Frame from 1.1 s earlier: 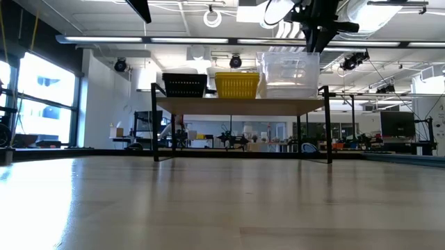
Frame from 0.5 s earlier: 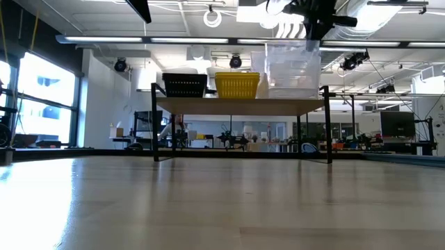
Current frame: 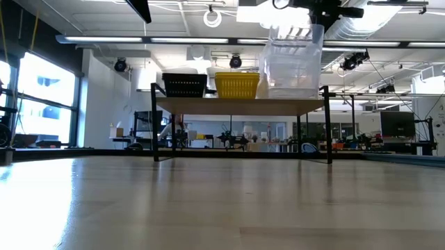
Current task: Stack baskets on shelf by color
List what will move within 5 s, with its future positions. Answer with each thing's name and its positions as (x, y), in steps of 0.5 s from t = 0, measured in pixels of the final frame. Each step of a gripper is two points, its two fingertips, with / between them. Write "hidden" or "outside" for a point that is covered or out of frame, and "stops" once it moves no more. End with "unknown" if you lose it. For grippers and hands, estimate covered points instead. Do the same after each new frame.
clear plastic basket: (293, 51) (292, 50) (291, 49) (289, 50) (287, 53) (289, 63) stops
left gripper: (147, 23)/(151, 22) (149, 23)/(152, 21) (150, 22)/(153, 21) (152, 22)/(156, 20) (153, 22)/(156, 20) (153, 22)/(156, 20) (139, 18)/(142, 16) (120, 13)/(123, 11) (102, 9)/(105, 6) (92, 25)/(95, 22) (89, 46)/(92, 43)
right gripper: (314, 43)/(317, 43) (311, 46)/(315, 46) (309, 49)/(313, 49) (306, 47)/(310, 47) (305, 50)/(309, 50) (306, 47)/(314, 48) (298, 35)/(307, 37) (288, 20)/(296, 23) (278, 6)/(286, 10) (276, 3)/(284, 8) outside

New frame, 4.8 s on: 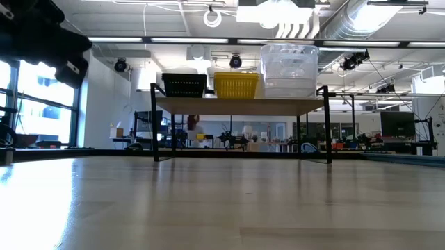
right gripper: outside outside outside (361, 30)/(364, 33) (350, 58)/(353, 61) stops

